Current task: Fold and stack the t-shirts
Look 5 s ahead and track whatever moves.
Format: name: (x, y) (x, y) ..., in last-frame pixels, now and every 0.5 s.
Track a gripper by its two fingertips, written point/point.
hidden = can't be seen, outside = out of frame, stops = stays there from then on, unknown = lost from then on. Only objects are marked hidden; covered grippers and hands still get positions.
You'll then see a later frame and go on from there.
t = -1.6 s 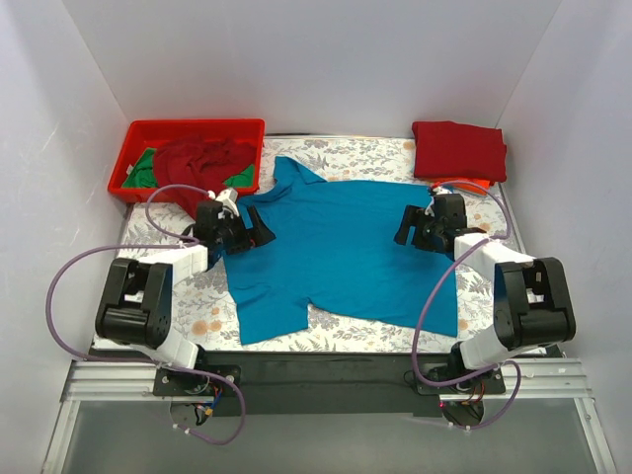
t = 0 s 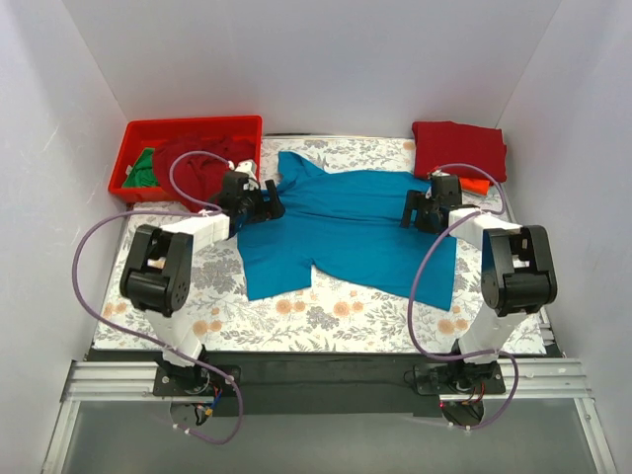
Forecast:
robot's left gripper: (267, 221)/(282, 202) (247, 260)/(258, 247) (247, 283)/(254, 274) (249, 290)/(252, 285) (250, 292)/(252, 288) (253, 287)/(253, 287) (269, 247)/(269, 247) (273, 239)/(273, 239) stops
robot's right gripper: (402, 223)/(429, 228) (393, 239)/(421, 241) (394, 242)/(421, 243) (394, 243)/(422, 245) (395, 244)/(422, 246) (395, 244)/(422, 246) (408, 245)/(437, 249) (427, 271)/(455, 281) (432, 293)/(456, 305) (438, 295)/(454, 305) (444, 300)/(453, 306)

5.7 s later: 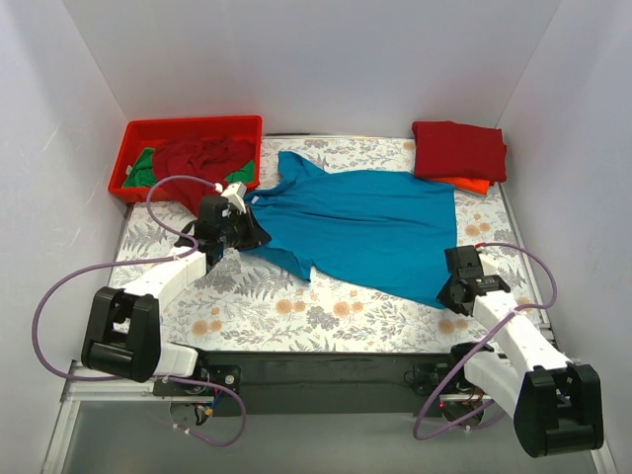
robot's left gripper: (273, 237)/(273, 237) (264, 229)/(264, 229) (246, 233)/(246, 233) (241, 245)/(241, 245) (258, 243)/(258, 243) (267, 218)/(267, 218) (275, 196)/(275, 196) (271, 189)/(271, 189) (262, 184)/(262, 184) (265, 182)/(265, 182) (259, 189)/(273, 168)
robot's right gripper: (449, 302)/(449, 302) (445, 284)/(445, 284) (447, 272)/(447, 272) (453, 275)/(453, 275) (449, 275)/(449, 275) (448, 271)/(448, 271) (461, 252)/(461, 252) (460, 250)/(460, 250) (460, 241)/(460, 241) (457, 237)/(457, 237) (448, 224)/(468, 230)

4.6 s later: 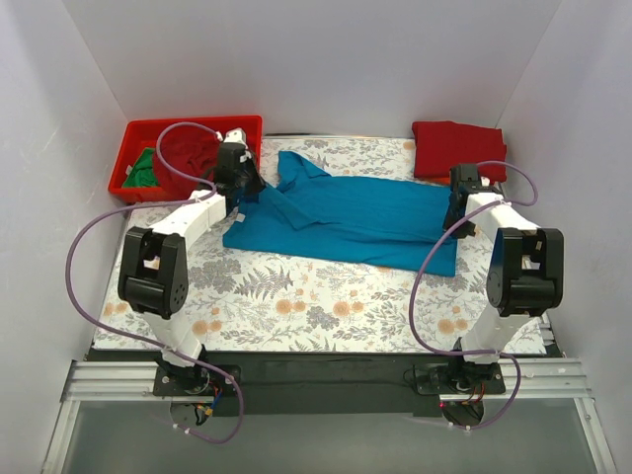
teal t-shirt: (342, 218) (342, 218) (342, 218) (342, 217) (344, 216) (344, 216) (344, 218) (342, 238) (342, 257) (343, 265) (343, 266)
robot's left gripper: (265, 180)/(265, 180) (259, 192)/(273, 171) (271, 228)/(283, 207) (266, 235)/(278, 213) (264, 234)/(276, 213) (275, 224)/(288, 203) (280, 235)/(292, 214) (272, 261)/(283, 240) (268, 284)/(277, 262) (266, 288)/(276, 265) (257, 271)/(272, 247)
robot's right gripper: (457, 236)/(457, 236) (446, 227)/(466, 233) (419, 251)/(436, 257) (424, 249)/(441, 254) (427, 250)/(443, 256) (399, 227)/(415, 229) (392, 235)/(406, 237) (393, 255)/(407, 258) (398, 280)/(412, 283) (394, 283)/(409, 285) (331, 263)/(344, 259)

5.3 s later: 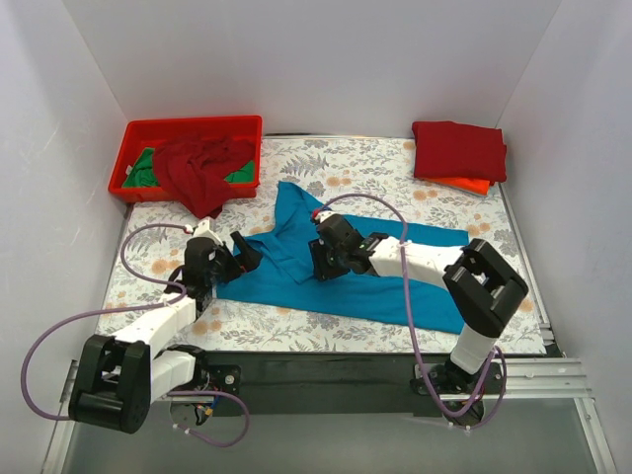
robot's left gripper: (245, 272)/(257, 246) (254, 267)/(264, 243) (258, 270)/(269, 246) (261, 277)/(272, 253) (262, 276)/(274, 252) (264, 274)/(276, 250) (264, 274)/(276, 250) (259, 277)/(271, 252) (267, 271)/(279, 248) (269, 281)/(278, 257) (265, 287)/(273, 262)
robot's right gripper: (315, 275)/(326, 271) (295, 278)/(307, 273) (297, 280)/(305, 276) (302, 274)/(303, 274) (318, 252)/(318, 251) (324, 250)/(326, 250) (324, 255)/(334, 253) (308, 254)/(318, 250) (288, 267)/(297, 263) (279, 261)/(287, 257) (282, 246)/(291, 242)

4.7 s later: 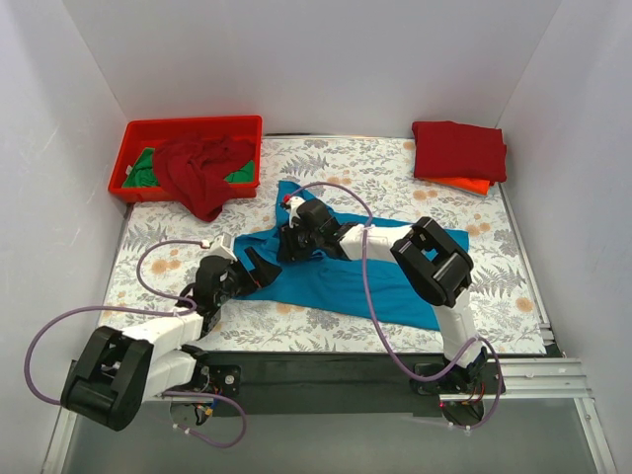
robot's left gripper: (267, 284)/(275, 259) (265, 287)/(273, 263) (264, 289)/(272, 264) (265, 283)/(273, 258) (279, 277)/(289, 253) (271, 289)/(280, 265) (266, 299)/(274, 274) (263, 285)/(274, 260) (273, 234)/(287, 208) (276, 183)/(289, 157) (276, 194)/(288, 168)
robot's right gripper: (277, 257)/(286, 253) (287, 240)/(296, 237) (293, 224)/(303, 221) (318, 245)/(328, 242) (343, 275)/(353, 272) (344, 284)/(354, 282) (348, 299)/(358, 296) (363, 277)/(377, 276) (396, 236)/(410, 238) (438, 196)/(450, 201) (458, 222)/(468, 227)

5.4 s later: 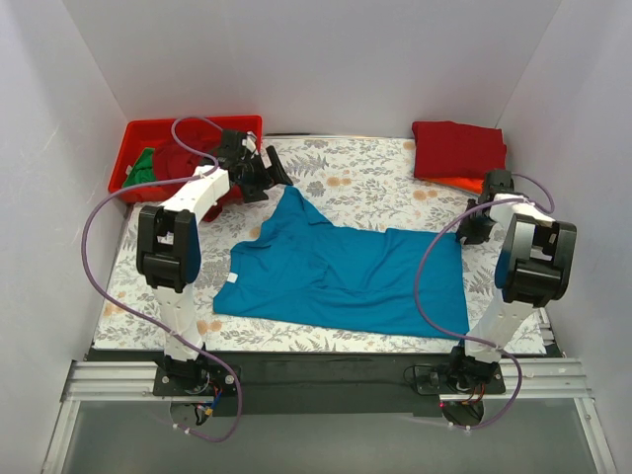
teal t-shirt: (342, 275) (342, 275) (342, 275) (342, 275) (342, 275) (342, 275) (342, 275) (342, 275) (343, 263) (344, 246) (345, 234)
robot's left gripper: (276, 201)/(289, 175) (274, 202)/(288, 176) (281, 187)/(295, 161) (293, 197)/(305, 180) (288, 188)/(296, 176) (290, 185)/(294, 180) (295, 188)/(297, 185) (297, 187)/(297, 187) (288, 174)/(288, 174) (290, 152)/(290, 152) (285, 140)/(285, 140)
robot's right gripper: (457, 238)/(464, 241) (455, 231)/(463, 235) (456, 232)/(459, 233) (457, 236)/(457, 236) (457, 241)/(457, 241) (456, 242)/(456, 242) (456, 242)/(456, 242) (456, 242)/(456, 242) (459, 225)/(459, 225) (463, 203)/(463, 203) (464, 195)/(464, 195)

